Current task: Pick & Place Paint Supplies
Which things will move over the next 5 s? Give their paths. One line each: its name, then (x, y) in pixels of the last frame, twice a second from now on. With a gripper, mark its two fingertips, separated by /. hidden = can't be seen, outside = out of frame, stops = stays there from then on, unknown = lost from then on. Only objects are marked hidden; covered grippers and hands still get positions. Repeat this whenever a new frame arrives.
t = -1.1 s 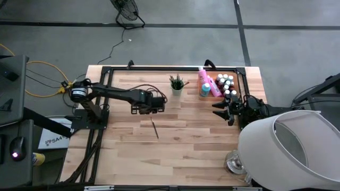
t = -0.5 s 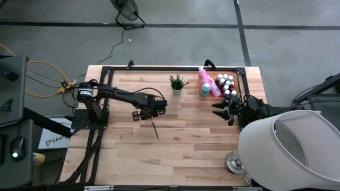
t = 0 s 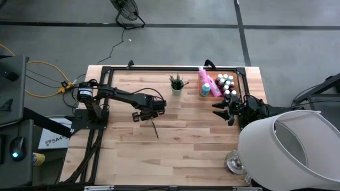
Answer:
thin dark paintbrush: (155, 128) (155, 127) (153, 127) (171, 104) (178, 86) (181, 79) (179, 81) stops
robot's left gripper: (148, 117)/(153, 116) (149, 117)/(151, 117) (153, 116)/(153, 116) (172, 94)/(172, 94) (180, 75)/(180, 75) (187, 70)/(187, 70) (184, 74)/(184, 74) (181, 72)/(184, 77) (161, 82)/(163, 88) (139, 92)/(139, 97) (132, 94)/(133, 100)

